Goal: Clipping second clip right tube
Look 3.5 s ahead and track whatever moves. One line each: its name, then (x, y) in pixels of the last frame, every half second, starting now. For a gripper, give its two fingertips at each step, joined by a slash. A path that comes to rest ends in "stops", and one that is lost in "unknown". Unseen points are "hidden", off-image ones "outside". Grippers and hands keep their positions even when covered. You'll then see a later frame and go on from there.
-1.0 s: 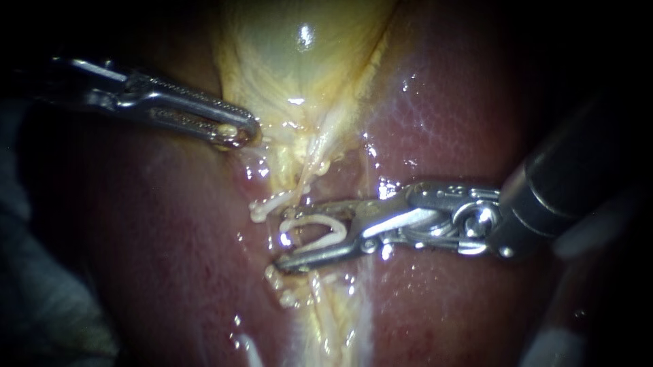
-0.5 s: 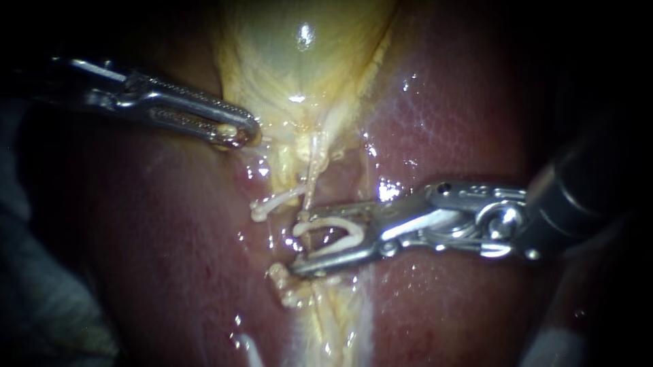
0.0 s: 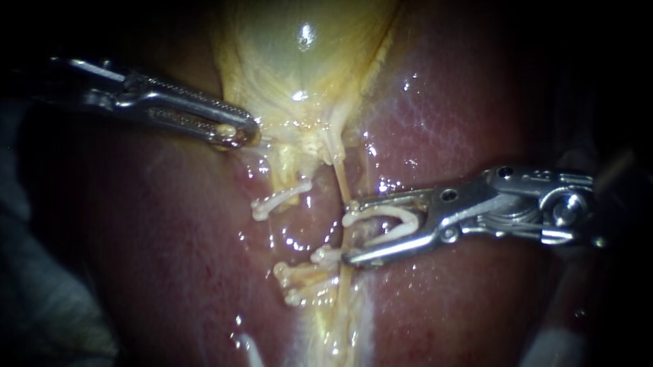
white surgical clip: (381, 228) (393, 223) (386, 217) (366, 220) (334, 236) (321, 251) stops
thin pale artery tube: (346, 211) (336, 210) (333, 209) (333, 209) (331, 210) (321, 216) (324, 219) (326, 220)
right gripper: (347, 206)/(344, 259) (358, 202)/(357, 253) (354, 197)/(350, 245) (339, 204)/(330, 246) (306, 217)/(295, 258) (288, 234)/(286, 276) (279, 252)/(279, 267) (279, 255)/(280, 266)

